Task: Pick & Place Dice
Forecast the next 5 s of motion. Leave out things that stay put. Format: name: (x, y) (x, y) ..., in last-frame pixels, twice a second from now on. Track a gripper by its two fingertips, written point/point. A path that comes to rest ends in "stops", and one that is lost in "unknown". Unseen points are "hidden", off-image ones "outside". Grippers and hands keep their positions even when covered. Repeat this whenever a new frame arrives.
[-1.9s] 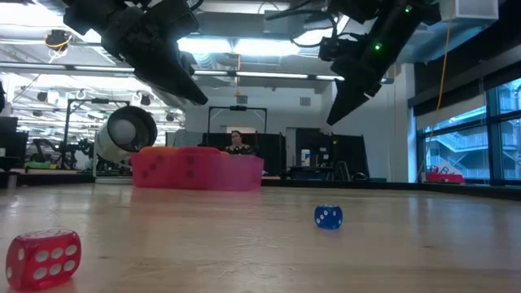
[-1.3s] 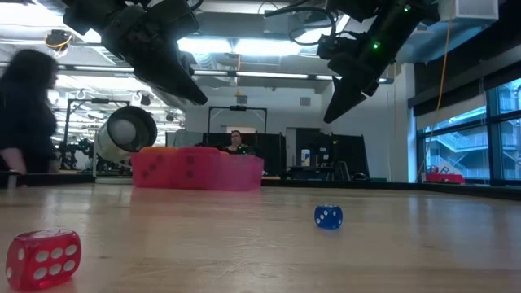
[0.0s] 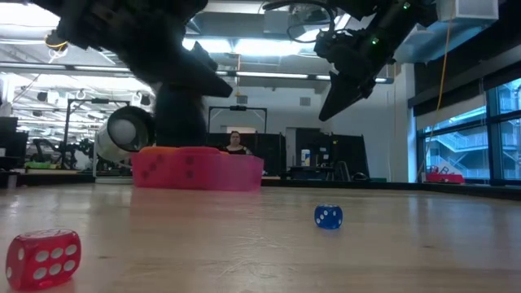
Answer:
red die: (43, 260) (43, 260) (47, 259) (51, 258) (55, 257) (54, 258) (55, 258) (110, 243) (206, 214) hidden hidden
robot's left gripper: (229, 92)/(220, 87) (186, 101)/(149, 85) (76, 118)/outside (38, 249)/outside (115, 209)/outside (108, 261)/outside (83, 276)/(31, 289) (145, 255)/(117, 262) (239, 187)/(230, 191) (235, 129)/(235, 133) (241, 141)/(242, 143)
robot's right gripper: (321, 120)/(321, 120) (321, 123)/(322, 123) (328, 142)/(328, 142) (321, 132)/(321, 132) (324, 129)/(324, 130) (324, 129)/(324, 130) (324, 129)/(324, 129) (324, 129)/(324, 129) (324, 129)/(324, 129) (322, 128)/(323, 129) (319, 125)/(319, 126)

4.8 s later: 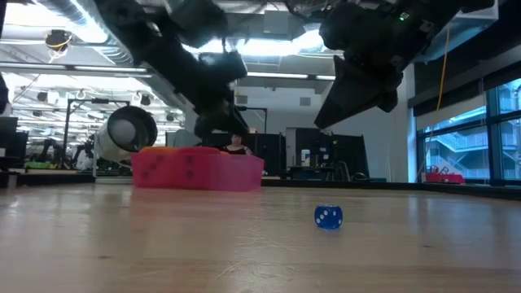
robot's left gripper: (245, 129)/(245, 132) (235, 156)/(236, 158) (233, 157)/(235, 161) (236, 138)/(239, 142) (238, 98)/(239, 100) (206, 67)/(204, 65) (131, 76)/(123, 73) (98, 87)/(91, 86) (105, 91)/(99, 90) (106, 91)/(100, 90) (93, 92)/(86, 91)
robot's right gripper: (319, 126)/(320, 126) (319, 125)/(319, 126) (319, 125)/(319, 126) (319, 125)/(320, 126) (322, 128)/(323, 128) (319, 80)/(319, 81) (286, 97)/(287, 106) (294, 96)/(287, 113) (299, 123)/(290, 136) (299, 123)/(290, 137) (316, 120)/(300, 136)

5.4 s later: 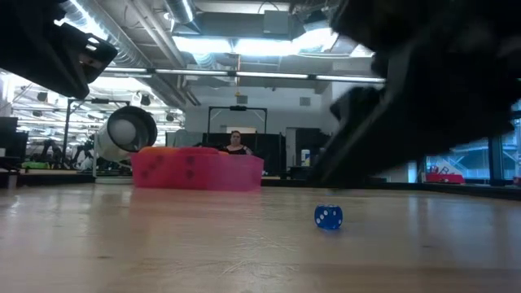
robot's left gripper: (84, 93)/(76, 91) (84, 93)/(76, 91) (84, 93)/(76, 91) (13, 107)/outside (15, 105)/outside (18, 100)/(2, 100) (21, 103)/(6, 102) (104, 99)/(98, 99) (108, 98)/(101, 99) (143, 95)/(139, 96) (157, 103)/(154, 102)
robot's right gripper: (331, 173)/(311, 175) (313, 201)/(300, 191) (468, 127)/(424, 143) outside outside outside (363, 153)/(360, 151) (246, 117)/(251, 118) (240, 129)/(244, 130) (238, 135)/(243, 136) (239, 138)/(246, 139)

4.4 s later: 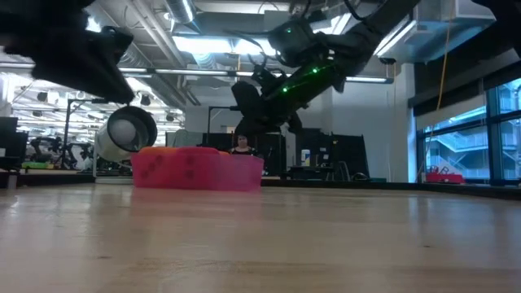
robot's left gripper: (131, 97)/(126, 98) (158, 102)/(155, 102) (158, 102)/(156, 102) (163, 94)/(160, 94) (165, 82)/(162, 80) (175, 71)/(173, 70) (177, 67)/(175, 65) stops
robot's right gripper: (237, 133)/(241, 134) (239, 138)/(244, 139) (235, 137)/(246, 140) (245, 103)/(252, 109) (433, 64)/(417, 96) outside outside outside outside outside outside

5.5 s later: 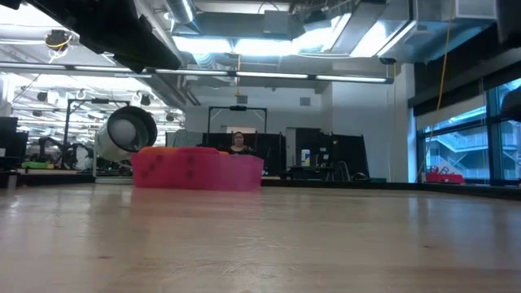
yellow die: hidden (421, 175) (288, 146) (258, 124) (237, 108) (234, 104) (234, 104) (234, 104) (234, 105) hidden hidden
robot's left gripper: (178, 65)/(176, 62) (179, 79)/(177, 77) (211, 124)/(209, 123) (226, 143)/(224, 138) (235, 129)/(232, 124) (241, 119)/(238, 114) (241, 119)/(238, 115) (240, 118)/(239, 116) (240, 118)/(238, 116) (236, 124)/(235, 123) (220, 139)/(220, 141)
robot's right gripper: outside (425, 169)/(417, 167) (288, 141)/(292, 142) (246, 109)/(250, 113) (236, 104)/(241, 108) (231, 97)/(236, 102) (231, 97)/(236, 102) (231, 98)/(236, 102) (230, 97)/(237, 103) (230, 100)/(246, 112) (236, 111)/(253, 121)

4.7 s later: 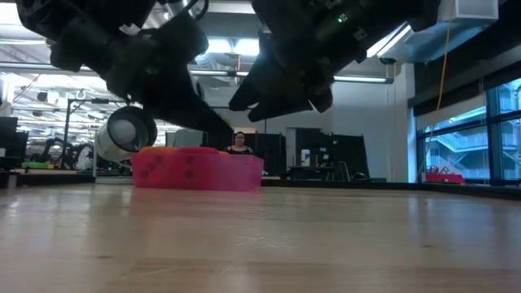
robot's left gripper: (232, 133)/(231, 132) (222, 133)/(223, 135) (227, 136)/(228, 138) (225, 138)/(227, 140) (224, 138)/(226, 140) (225, 134)/(227, 135) (214, 115)/(214, 115) (190, 89)/(190, 89) (163, 60)/(163, 60) (147, 45)/(147, 45) (145, 46)/(145, 46)
robot's right gripper: (234, 106)/(251, 117) (236, 111)/(253, 122) (241, 117)/(256, 127) (241, 118)/(256, 127) (241, 118)/(256, 127) (241, 118)/(256, 127) (249, 117)/(251, 118) (302, 19)/(302, 19) (355, 6)/(355, 6) (367, 13)/(367, 13) (391, 7)/(391, 7)

